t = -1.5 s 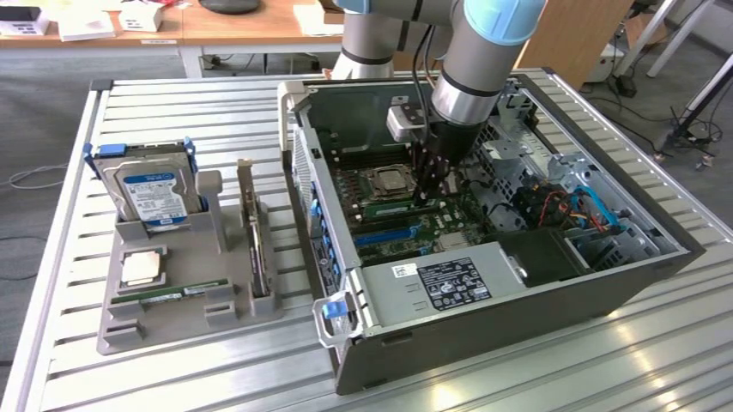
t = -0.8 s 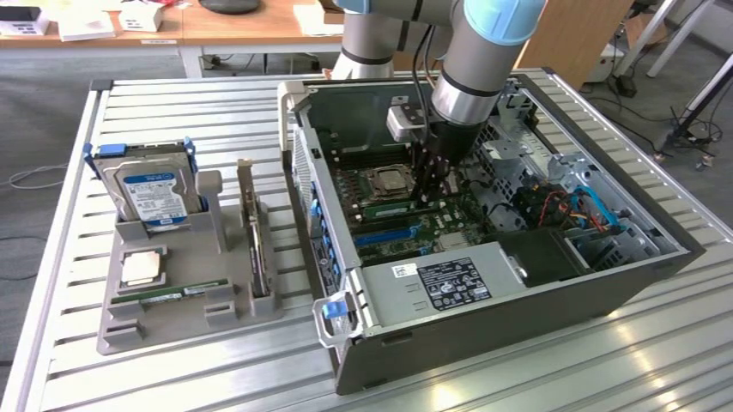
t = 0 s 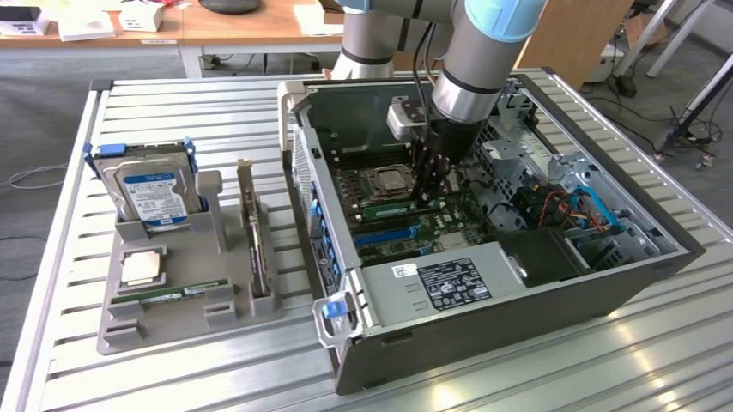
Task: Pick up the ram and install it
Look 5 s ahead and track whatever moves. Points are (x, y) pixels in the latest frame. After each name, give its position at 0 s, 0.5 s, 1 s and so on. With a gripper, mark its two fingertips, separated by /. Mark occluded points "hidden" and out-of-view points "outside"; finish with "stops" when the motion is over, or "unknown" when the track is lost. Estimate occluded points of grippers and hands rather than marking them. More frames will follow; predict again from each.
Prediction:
black robot gripper: (420, 206)/(415, 195) (422, 203)/(416, 191) (423, 200)/(417, 188) (424, 197)/(419, 185) (426, 194)/(420, 182) (426, 191)/(420, 180) (427, 189)/(422, 178) (428, 187)/(422, 175) stops

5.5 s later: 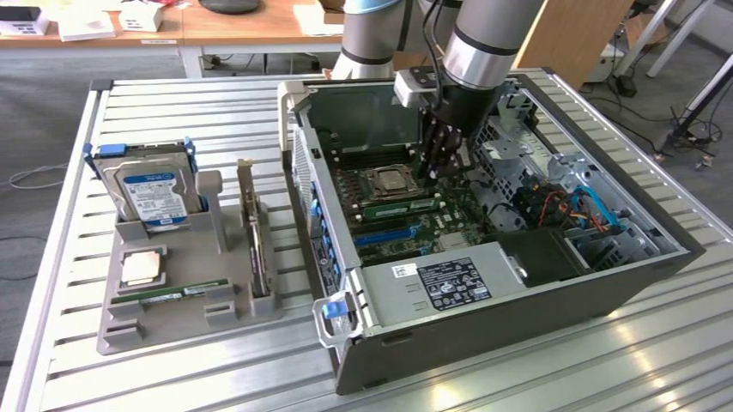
black robot gripper: (429, 183)/(424, 172) (428, 182)/(425, 176) (427, 182)/(425, 177) (421, 183)/(420, 178) (409, 185)/(408, 180) (401, 186)/(400, 181) (395, 187)/(394, 182) (390, 188)/(389, 183) stops

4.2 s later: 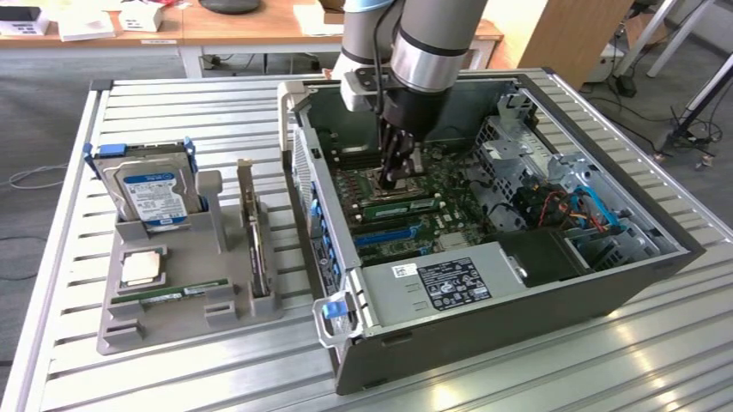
black robot gripper: (387, 189)/(386, 184) (386, 190)/(385, 185) (385, 191)/(384, 186) (384, 192)/(383, 187) (384, 194)/(383, 190) (383, 196)/(382, 192) (383, 198)/(382, 194) (382, 200)/(381, 196) stops

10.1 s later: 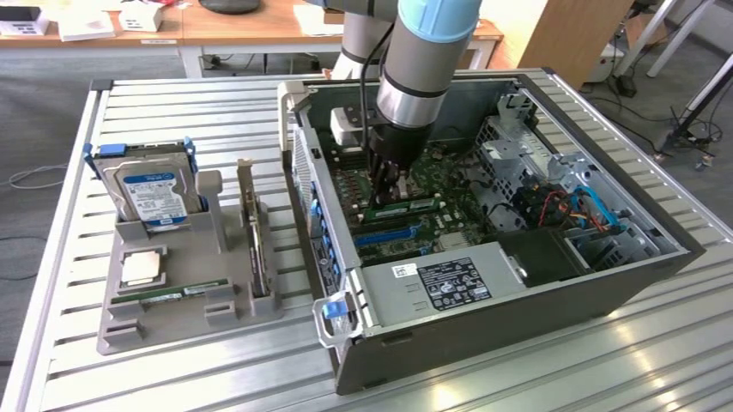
black robot gripper: (377, 208)/(376, 204) (377, 207)/(376, 202) (377, 206)/(376, 201) (378, 204)/(376, 200) (378, 203)/(377, 199) (380, 202)/(379, 198) (383, 202)/(382, 197) (386, 201)/(385, 196) (389, 200)/(388, 196) (396, 199)/(395, 195) (403, 198)/(402, 194)

